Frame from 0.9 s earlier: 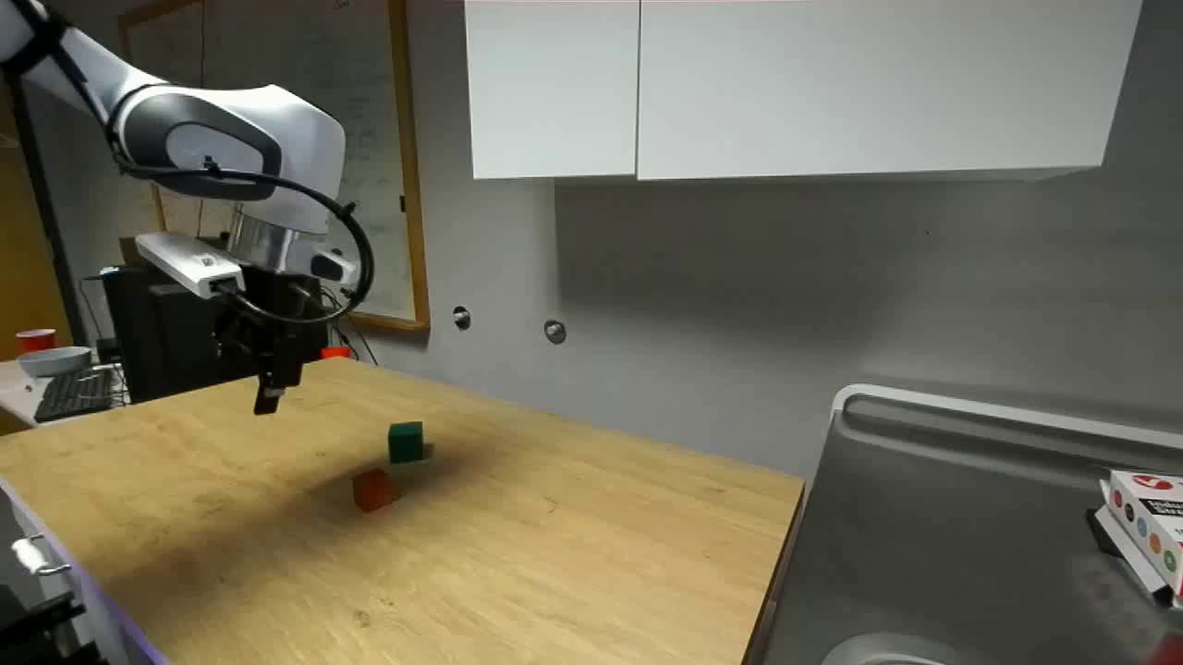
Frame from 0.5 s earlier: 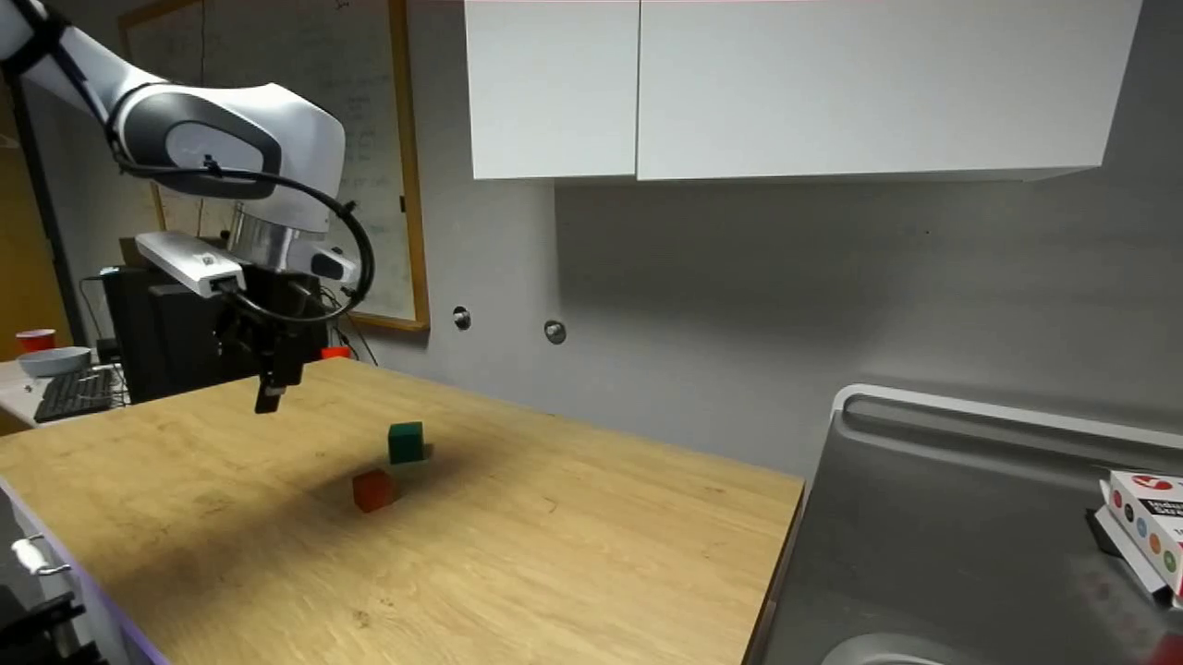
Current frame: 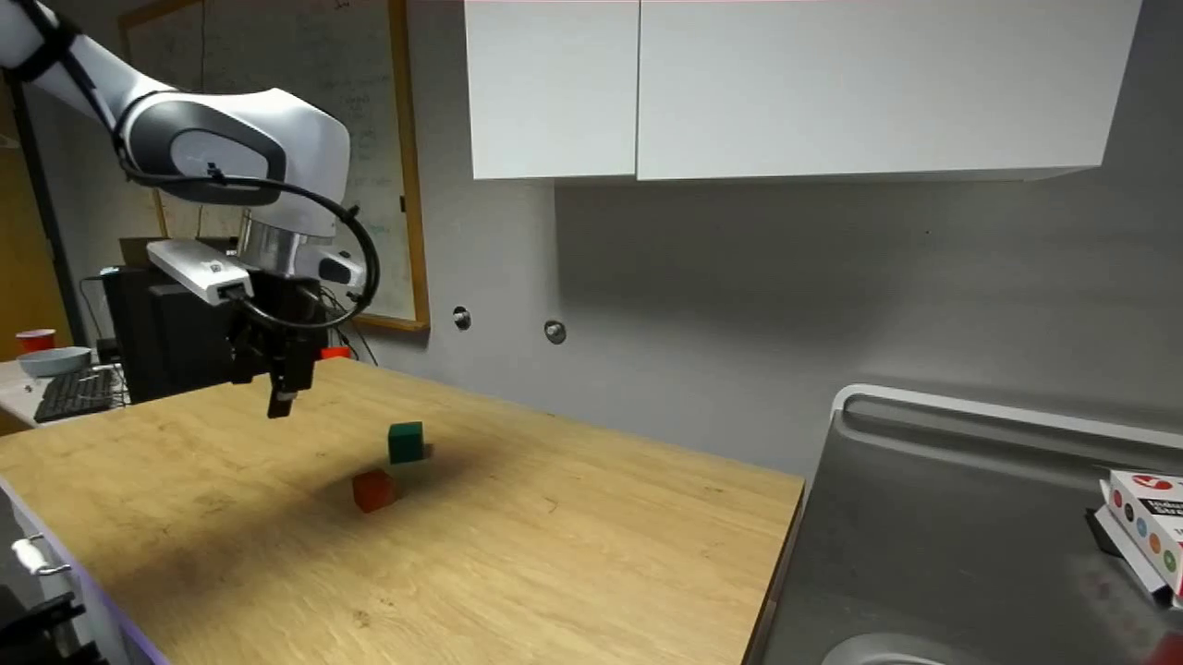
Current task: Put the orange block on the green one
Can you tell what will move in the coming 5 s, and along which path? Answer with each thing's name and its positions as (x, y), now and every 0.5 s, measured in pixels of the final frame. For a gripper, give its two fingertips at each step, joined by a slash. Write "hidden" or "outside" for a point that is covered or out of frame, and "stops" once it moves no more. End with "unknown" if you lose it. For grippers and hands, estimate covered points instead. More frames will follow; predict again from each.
orange block: (372, 490) (372, 490) (372, 490) (373, 490) (375, 489) (377, 492) (381, 501) (378, 498) (378, 468) (380, 435) (386, 415)
gripper: (276, 418)/(242, 386) (350, 438)/(320, 408) (390, 469)/(363, 437) (402, 504)/(376, 471) (407, 507)/(381, 473) (396, 506)/(370, 473) (387, 520)/(367, 493) (384, 517)/(373, 502) (386, 489)/(374, 477) (391, 446)/(377, 438) (398, 425)/(383, 419)

